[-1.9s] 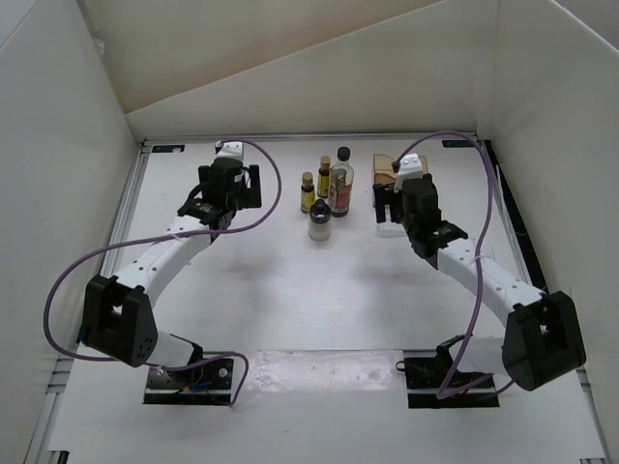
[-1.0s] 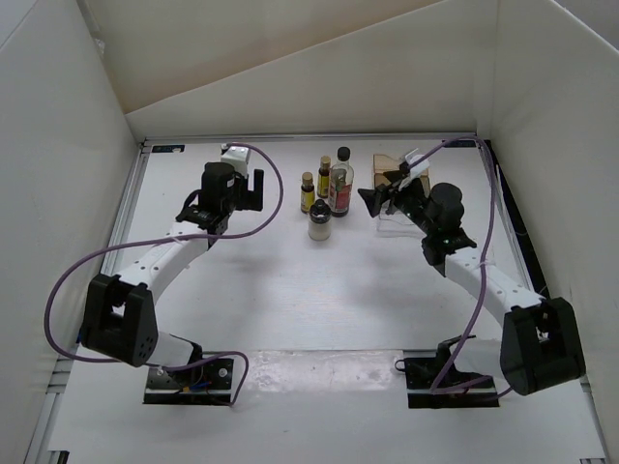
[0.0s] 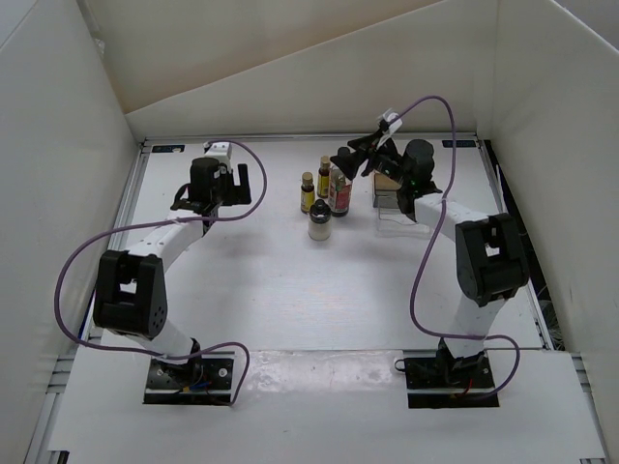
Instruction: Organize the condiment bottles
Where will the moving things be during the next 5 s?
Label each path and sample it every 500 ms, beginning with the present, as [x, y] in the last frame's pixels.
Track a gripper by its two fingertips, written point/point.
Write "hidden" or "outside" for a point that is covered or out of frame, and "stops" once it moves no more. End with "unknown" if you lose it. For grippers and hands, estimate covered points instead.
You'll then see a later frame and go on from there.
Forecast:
tall red-label bottle: [340, 186] [340, 186] [340, 186] [342, 187] [345, 188] [359, 161] [399, 140] [412, 135] [413, 141] [414, 150] [414, 158]
robot's left gripper: [219, 189]/[248, 189] [218, 187]/[247, 187] [218, 188]/[247, 187] [219, 188]/[247, 187] [219, 188]/[248, 187] [223, 188]/[251, 187] [225, 185]/[253, 184] [228, 179]/[256, 178] [231, 180]/[258, 179] [233, 182]/[260, 182] [237, 182]/[264, 181]
robot's right gripper: [331, 157]/[347, 143] [324, 162]/[337, 149] [328, 158]/[334, 152] [329, 160]/[335, 153] [334, 160]/[340, 154] [347, 129]/[354, 123] [389, 105]/[397, 99] [408, 95]/[416, 90] [415, 105]/[422, 101] [414, 118]/[422, 114] [415, 125]/[423, 121]

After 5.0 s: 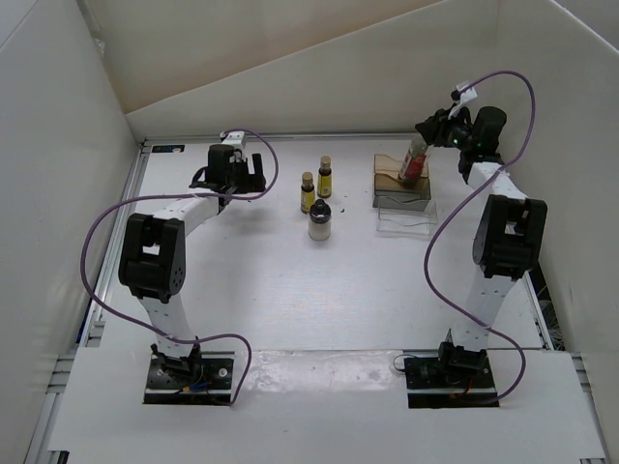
robot's right gripper: [416, 124]/[424, 120] [409, 127]/[416, 123] [403, 133]/[419, 125] [408, 120]/[429, 109] [362, 147]/[381, 130] [327, 175]/[342, 160] [322, 162]/[336, 149] [319, 168]/[332, 156] [313, 168]/[324, 157] [312, 168]/[317, 163] [316, 172]/[321, 167]

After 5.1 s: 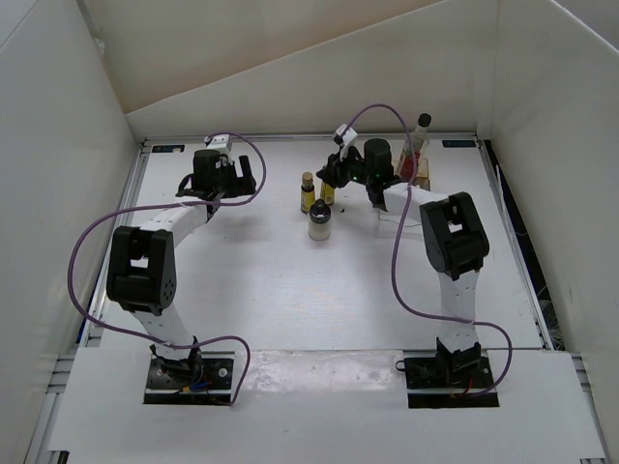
small yellow-label bottle: [328, 187] [351, 181] [379, 175] [388, 178] [388, 178] [385, 181] [384, 184] [386, 185] [386, 185] [386, 185] hidden
robot's right gripper: [317, 173]/[323, 168] [342, 159]/[348, 154] [370, 159]/[377, 154] [379, 160]/[386, 156] [379, 162]/[386, 158] [377, 166]/[384, 162] [377, 169]/[384, 166] [374, 171]/[386, 165] [374, 166]/[392, 156] [352, 156]/[369, 143] [307, 174]/[318, 160]

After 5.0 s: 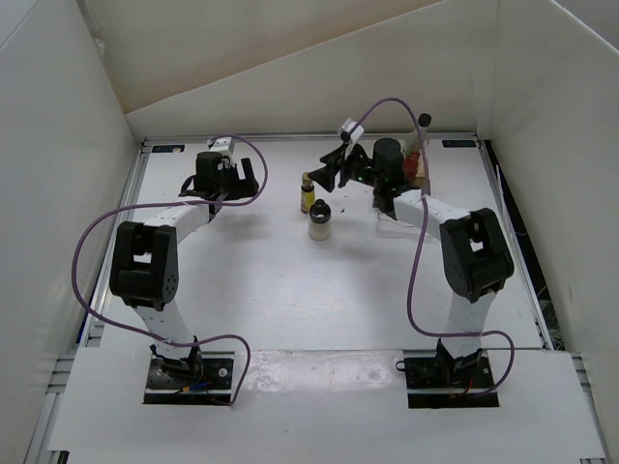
small yellow-label bottle: [308, 193] [308, 193] [308, 193] [308, 193] [308, 193] [316, 189] [358, 169] [415, 160] [423, 183] [422, 172] [416, 178]
robot's right gripper: [307, 174]/[318, 160] [287, 185]/[297, 169] [286, 183]/[296, 168] [292, 180]/[303, 167] [295, 175]/[299, 170] [302, 175]/[306, 170] [338, 140]/[345, 134] [410, 127]/[419, 123] [419, 156]/[427, 154] [419, 145]/[427, 144] [412, 151]/[420, 149]

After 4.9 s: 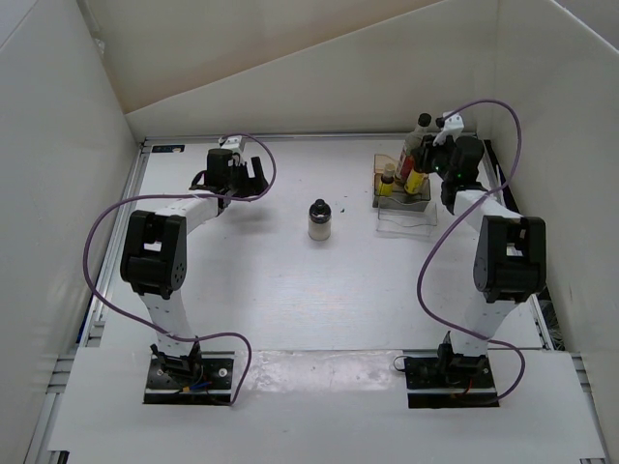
robot's right gripper: [413, 150]/[421, 148] [404, 161]/[412, 159] [406, 160]/[413, 158] [403, 162]/[416, 158] [405, 152]/[423, 147] [370, 143]/[390, 132] [307, 213]/[320, 197] [315, 214]/[328, 201] [314, 207]/[327, 197] [302, 209]/[313, 198] [304, 208]/[312, 199]

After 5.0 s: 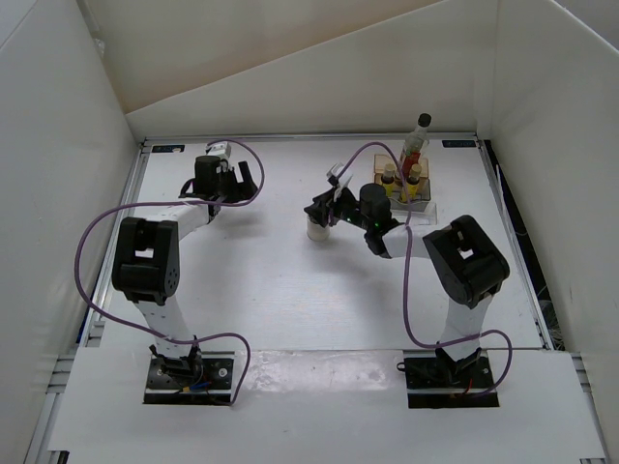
white shaker with black lid: [318, 221] [318, 221] [320, 219] [342, 205] [381, 203] [401, 203] [404, 205] [404, 207] [402, 211] stops
robot's left gripper: [230, 193]/[256, 188] [230, 195]/[256, 190] [231, 198]/[256, 193] [231, 199]/[256, 194] [237, 199]/[262, 196] [239, 191]/[264, 188] [242, 194]/[267, 191] [242, 193]/[267, 190] [242, 195]/[268, 192] [242, 196]/[267, 193] [241, 200]/[266, 198]
robot's right gripper: [304, 208]/[312, 199] [306, 204]/[310, 199] [307, 202]/[312, 197] [331, 189]/[337, 184] [376, 183]/[383, 179] [395, 178]/[402, 175] [401, 182]/[408, 180] [400, 183]/[407, 181] [400, 187]/[407, 185] [390, 189]/[414, 183] [395, 176]/[423, 169]

